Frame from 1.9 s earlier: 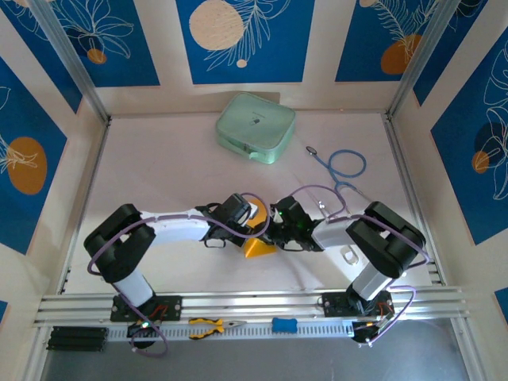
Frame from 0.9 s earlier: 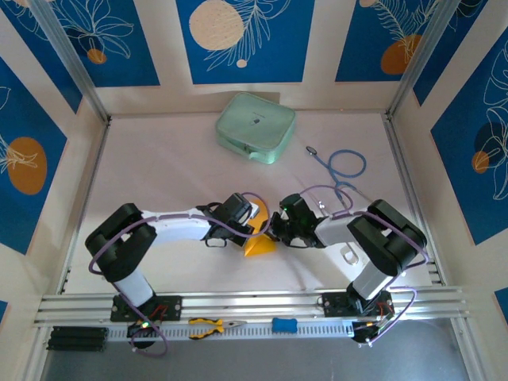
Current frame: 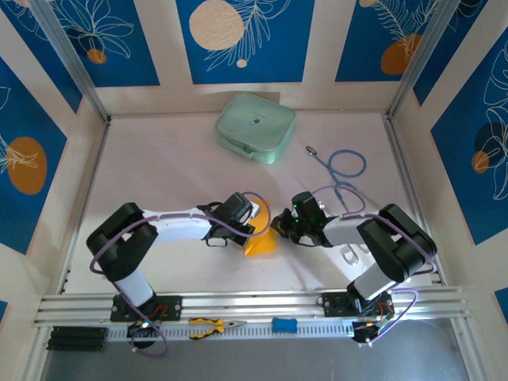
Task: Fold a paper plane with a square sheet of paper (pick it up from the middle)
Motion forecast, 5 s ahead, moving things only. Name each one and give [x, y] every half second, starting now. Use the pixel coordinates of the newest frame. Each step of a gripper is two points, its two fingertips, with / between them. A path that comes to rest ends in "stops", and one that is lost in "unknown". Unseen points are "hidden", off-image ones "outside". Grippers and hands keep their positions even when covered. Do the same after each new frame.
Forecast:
robot's left gripper: [247, 234]/[247, 234] [247, 234]/[247, 234] [247, 234]/[247, 234] [240, 232]/[248, 236] [256, 237]/[256, 237] [259, 244]/[260, 244] [254, 248]/[255, 248] [250, 253]/[250, 253] [246, 253]/[246, 253] [256, 244]/[256, 244] [257, 244]/[257, 244]
robot's right gripper: [272, 225]/[273, 225] [268, 222]/[269, 222] [260, 230]/[261, 230] stops

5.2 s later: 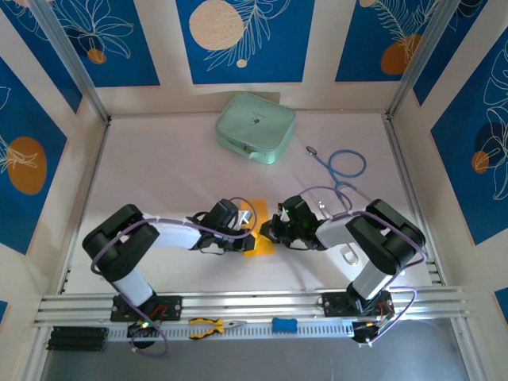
robot's left gripper: [254, 246]/[255, 246] [250, 249]/[253, 249] [248, 235]/[252, 236] [250, 243]/[251, 243] [252, 243]/[253, 243] [253, 242]/[253, 242] [250, 245]/[250, 245] [249, 249]/[250, 249] [250, 249]/[251, 249] [247, 251]/[248, 251] [244, 251]/[244, 251]

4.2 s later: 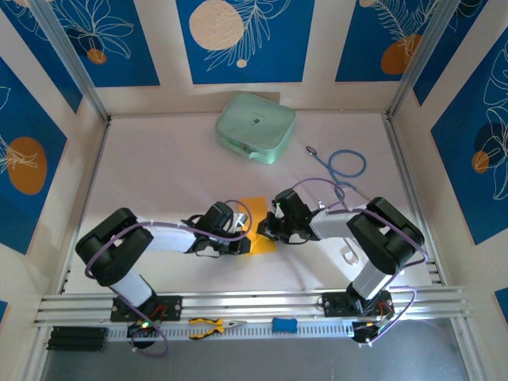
robot's left gripper: [250, 249]/[251, 249] [244, 254]/[245, 254] [247, 243]/[248, 243] [248, 251]/[248, 251] [248, 251]/[248, 251] [248, 251]/[248, 251] [249, 251]/[249, 251] [250, 250]/[250, 250] [249, 251]/[249, 251] [255, 231]/[256, 231] [250, 236]/[250, 236]
robot's right gripper: [258, 232]/[259, 232] [259, 232]/[259, 233] [258, 232]/[259, 232] [258, 232]/[259, 232] [258, 232]/[259, 232] [251, 235]/[251, 235] [259, 231]/[260, 231] [271, 220]/[272, 221] [275, 218]/[277, 219] [275, 237]/[279, 240] [271, 241]/[277, 245]

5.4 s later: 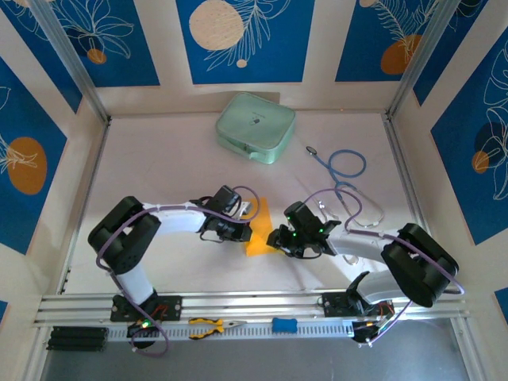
orange folded paper: [258, 227] [257, 226] [256, 226] [256, 226] [255, 226] [262, 220] [276, 213] [279, 216] [262, 223] [257, 227] [257, 227]
robot's left gripper: [249, 238]/[249, 238] [249, 238]/[250, 238] [249, 238]/[250, 238] [249, 238]/[250, 238] [249, 239]/[249, 239] [236, 221]/[245, 222] [193, 216]/[215, 213] [162, 220]/[187, 213] [154, 220]/[179, 211] [162, 218]/[186, 211] [205, 224]/[223, 222]
robot's right gripper: [270, 243]/[277, 247] [263, 238]/[271, 243] [259, 224]/[267, 230] [261, 224]/[268, 228] [262, 225]/[265, 227] [265, 221]/[265, 222] [281, 209]/[282, 209] [279, 213]/[280, 212] [252, 222]/[255, 221] [238, 227]/[247, 225] [276, 228]/[278, 228]

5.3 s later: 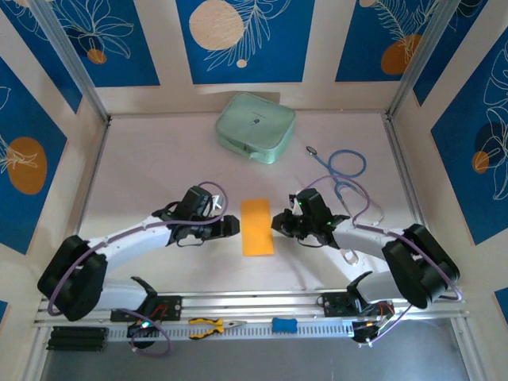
robot's left gripper: [222, 232]/[238, 229] [233, 234]/[247, 230] [234, 238]/[247, 234] [239, 237]/[248, 234] [243, 236]/[249, 233] [246, 233]/[247, 233] [241, 231]/[241, 231] stops
robot's right gripper: [272, 224]/[273, 225] [269, 225]/[269, 225] [268, 230]/[268, 230] [267, 230]/[268, 230] [267, 230]/[268, 230] [266, 229]/[268, 230] [250, 233]/[261, 230] [239, 259]/[247, 244] [242, 251]/[248, 241] [243, 248]/[246, 242] [244, 247]/[247, 242]

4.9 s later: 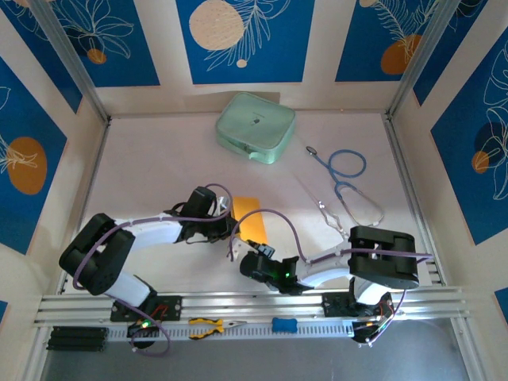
robot's left gripper: [240, 231]/[240, 231] [239, 231]/[240, 231] [238, 231]/[239, 231] [233, 232]/[237, 229] [227, 205]/[234, 202] [245, 206]/[245, 206] [244, 216]/[245, 216] stops
robot's right gripper: [244, 247]/[246, 242] [246, 244]/[248, 241] [245, 244]/[246, 243] [245, 244]/[245, 244] [245, 243]/[245, 242] [243, 246]/[244, 245] [243, 243]/[243, 243] [249, 239]/[249, 239] [251, 235]/[251, 235] stops

